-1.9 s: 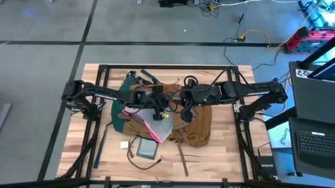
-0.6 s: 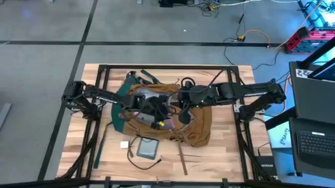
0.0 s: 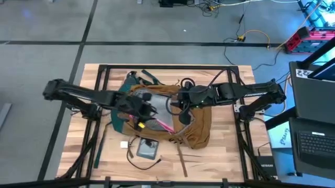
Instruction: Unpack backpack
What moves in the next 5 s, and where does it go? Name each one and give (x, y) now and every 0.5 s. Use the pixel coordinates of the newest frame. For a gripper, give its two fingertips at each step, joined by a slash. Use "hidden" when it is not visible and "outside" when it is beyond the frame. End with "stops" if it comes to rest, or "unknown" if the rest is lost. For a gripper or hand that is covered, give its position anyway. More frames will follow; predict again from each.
brown and green backpack: (163, 114) (163, 114) (164, 115) (167, 118) (169, 121) stops
mesh pouch with pink zipper: (157, 111) (157, 111) (158, 113) (159, 116) (159, 119) stops
left gripper: (157, 109)/(154, 118) (142, 103)/(142, 106) (148, 101)/(147, 105) (154, 104)/(152, 109) (156, 109)/(154, 115) (144, 125)/(137, 136) (137, 132)/(128, 145) (131, 137)/(122, 149) (130, 139)/(120, 150) stops
right gripper: (171, 103)/(171, 105) (170, 104)/(170, 106) (170, 104)/(170, 106) (170, 104)/(170, 106) (171, 104)/(171, 106) (171, 104)/(171, 106) (170, 104)/(170, 109) (170, 104)/(170, 112) stops

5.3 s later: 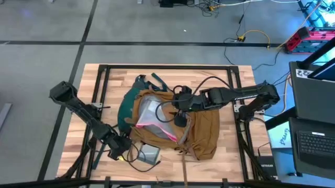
white square charger: hidden hidden hidden hidden (142, 128) (154, 111) (154, 106) stops
left gripper: (128, 142)/(121, 148) (127, 142)/(121, 148) (127, 142)/(121, 148) (128, 138)/(124, 144) (140, 124)/(144, 131) (154, 107)/(154, 115) (150, 102)/(151, 115) (141, 135)/(138, 146) (139, 144)/(134, 155) (140, 144)/(135, 156) (143, 147)/(137, 158)
right gripper: (170, 104)/(170, 112) (170, 104)/(170, 112) (170, 104)/(170, 112) (170, 104)/(170, 112) (170, 104)/(170, 112) (170, 104)/(170, 112) (170, 104)/(170, 112) (170, 104)/(170, 113) (169, 109)/(171, 122) (177, 139)/(176, 156) (174, 143)/(172, 158)

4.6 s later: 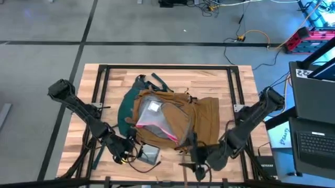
black USB cable: (140, 160) (140, 160) (140, 161) (140, 161) (140, 161) (140, 161) (140, 161) (140, 161) (136, 160) (130, 158) (124, 146)
left gripper: (141, 145)/(135, 156) (143, 148)/(138, 158) (143, 149)/(139, 159) (143, 149)/(139, 159) (143, 147)/(139, 157) (139, 143)/(137, 152) (137, 140)/(135, 145) (138, 140)/(137, 143) (138, 140)/(137, 142) (137, 140)/(136, 142) (135, 121)/(135, 123)
right gripper: (180, 147)/(178, 164) (172, 143)/(171, 156) (162, 154)/(164, 168) (160, 148)/(160, 162) (162, 147)/(161, 161) stops

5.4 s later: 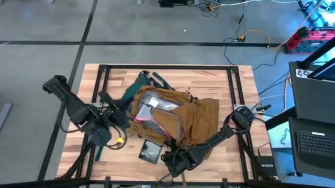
black USB cable: (119, 130) (136, 115) (150, 115) (155, 119) stops
left gripper: (133, 97)/(134, 99) (141, 113)/(140, 115) (153, 109)/(153, 111) (157, 114)/(157, 116) (156, 120)/(156, 121) stops
right gripper: (162, 145)/(161, 159) (162, 145)/(161, 159) (162, 144)/(161, 157) (165, 137)/(163, 152) (163, 130)/(161, 143) (160, 137)/(159, 147) (160, 149)/(159, 160) (160, 159)/(160, 170) (160, 156)/(161, 165) (174, 139)/(172, 148) (179, 127)/(176, 138)

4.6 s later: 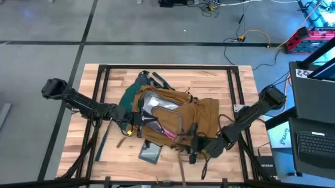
black USB cable: (155, 122) (155, 122) (155, 122) (154, 123) (153, 124) (152, 125) (155, 119) (155, 113) stops
left gripper: (158, 119)/(158, 120) (158, 119)/(158, 120) (158, 119)/(158, 121) (157, 121)/(157, 123) (157, 124)/(156, 125) (157, 126)/(156, 127) (159, 116)/(159, 120) (159, 103)/(159, 117) (153, 118)/(151, 129) (147, 132)/(144, 142) (143, 144)/(138, 152)
right gripper: (177, 135)/(175, 144) (180, 125)/(176, 136) (178, 117)/(174, 131) (176, 116)/(173, 126) (174, 115)/(172, 120) (172, 113)/(171, 115) (170, 114)/(170, 116) (170, 114)/(170, 116) (171, 114)/(171, 116) stops

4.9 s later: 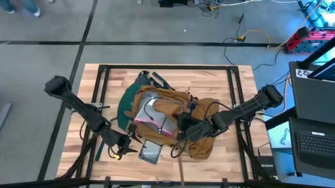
gray e-reader tablet: (150, 152) (150, 152) (150, 152) (150, 152) (150, 152) (150, 152) (151, 152) (151, 151) (149, 148) (147, 146) (146, 144)
left gripper: (142, 144)/(138, 151) (145, 144)/(140, 152) (147, 144)/(143, 153) (146, 148)/(140, 155) (143, 152)/(136, 158) (142, 156)/(136, 162) (144, 153)/(138, 159) (144, 149)/(140, 155) (145, 148)/(140, 153) (146, 148)/(141, 152) (146, 146)/(142, 151)
right gripper: (173, 114)/(172, 116) (174, 113)/(171, 119) (175, 112)/(170, 122) (173, 131)/(168, 142) (165, 147)/(164, 156) (161, 148)/(163, 156) (162, 146)/(163, 156) (162, 145)/(162, 156) (159, 144)/(160, 153) (155, 142)/(156, 150) (153, 140)/(154, 148)

